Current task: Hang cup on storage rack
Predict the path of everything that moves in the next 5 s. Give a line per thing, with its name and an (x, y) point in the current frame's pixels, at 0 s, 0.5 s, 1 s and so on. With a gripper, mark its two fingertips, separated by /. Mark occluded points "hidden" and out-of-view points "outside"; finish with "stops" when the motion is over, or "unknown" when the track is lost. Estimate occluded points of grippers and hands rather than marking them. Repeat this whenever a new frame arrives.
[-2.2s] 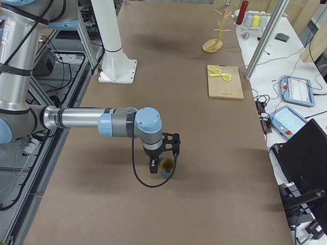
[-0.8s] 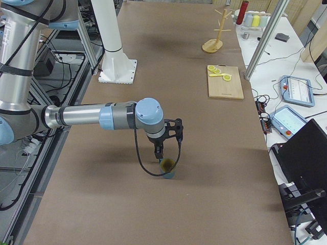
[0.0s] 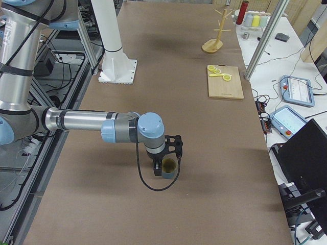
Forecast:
blue cup with yellow interior: (168, 168) (168, 168) (168, 168) (168, 168) (172, 162) (175, 156) (185, 137) (194, 116) (192, 99) (190, 82) (188, 71)
robot's right gripper: (159, 153)/(160, 171) (166, 161)/(166, 179) (168, 167)/(168, 184) (171, 169)/(170, 180) (170, 173)/(170, 175) (175, 163)/(175, 164) (186, 142)/(185, 143) (195, 119)/(194, 120) (194, 95)/(194, 95) (187, 77)/(187, 77) (184, 69)/(183, 69)

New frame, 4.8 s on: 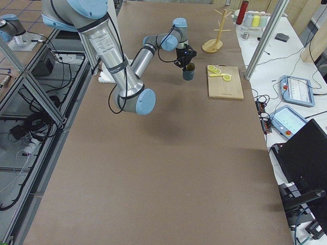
blue cup with yellow interior: (189, 72) (187, 70) (185, 68) stops
robot's left gripper: outside outside outside outside outside outside (194, 2)/(188, 6) (197, 9)/(190, 12) (201, 17)/(193, 20) (200, 29)/(192, 33) (198, 37)/(189, 42)
robot's right gripper: (185, 72)/(184, 72) (183, 66)/(183, 67) (180, 65)/(180, 65) (180, 65)/(179, 66) (188, 60)/(180, 63) (192, 63)/(183, 69) (193, 73)/(185, 81) (194, 95)/(190, 105) (191, 122)/(192, 135) (178, 156)/(181, 173) (164, 171)/(165, 190)

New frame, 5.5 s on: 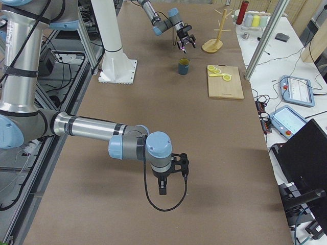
robot's left gripper: (195, 50)/(186, 54) (191, 55)/(184, 59) (189, 60)/(184, 63) (189, 62)/(185, 64) (188, 64)/(184, 66) stops

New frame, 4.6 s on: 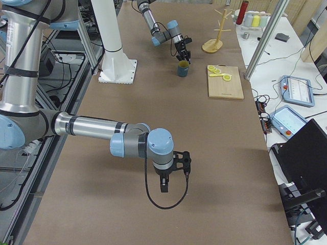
blue cup with yellow interior: (183, 69) (183, 68) (183, 66) (187, 62) (192, 55) (198, 48) (212, 37) (225, 26) (226, 25) stops
robot's left gripper: (189, 66)/(186, 68) (189, 66)/(186, 67) (187, 67)/(187, 67) (190, 63)/(189, 63) (189, 61)/(189, 61) (193, 55)/(193, 55) (208, 43)/(208, 43) (220, 36)/(221, 35) (225, 33)/(225, 32) (221, 31)/(222, 31) (219, 32)/(219, 31)

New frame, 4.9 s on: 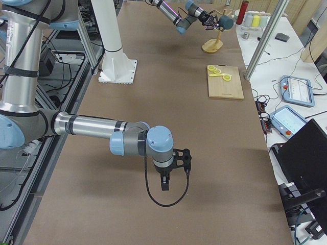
robot's left gripper: (219, 31)/(220, 31) (219, 31)/(219, 31) (219, 31)/(219, 31) (218, 31)/(219, 31) (217, 32)/(217, 31) (217, 31)/(218, 31) (218, 31)/(218, 30) (217, 32)/(219, 29) (213, 33)/(220, 24) (210, 29)/(216, 19) (203, 24)/(210, 13)

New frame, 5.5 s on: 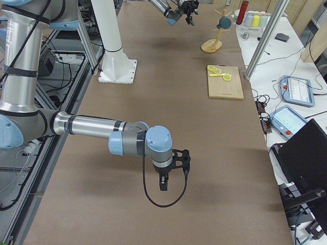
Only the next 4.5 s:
robot's left gripper: (194, 27)/(197, 17) (191, 26)/(191, 20) (196, 20)/(191, 17) (199, 13)/(193, 15) (200, 4)/(194, 8) (195, 4)/(190, 8) (188, 2)/(186, 7) outside/(181, 5) outside/(177, 4) outside/(174, 2)
robot's right gripper: (166, 167)/(165, 187) (166, 168)/(165, 187) (166, 167)/(165, 187) (166, 168)/(165, 187) (165, 168)/(165, 187) (165, 168)/(164, 188) (165, 169)/(164, 188) (163, 171)/(162, 191) (162, 169)/(161, 188) (160, 158)/(159, 176)

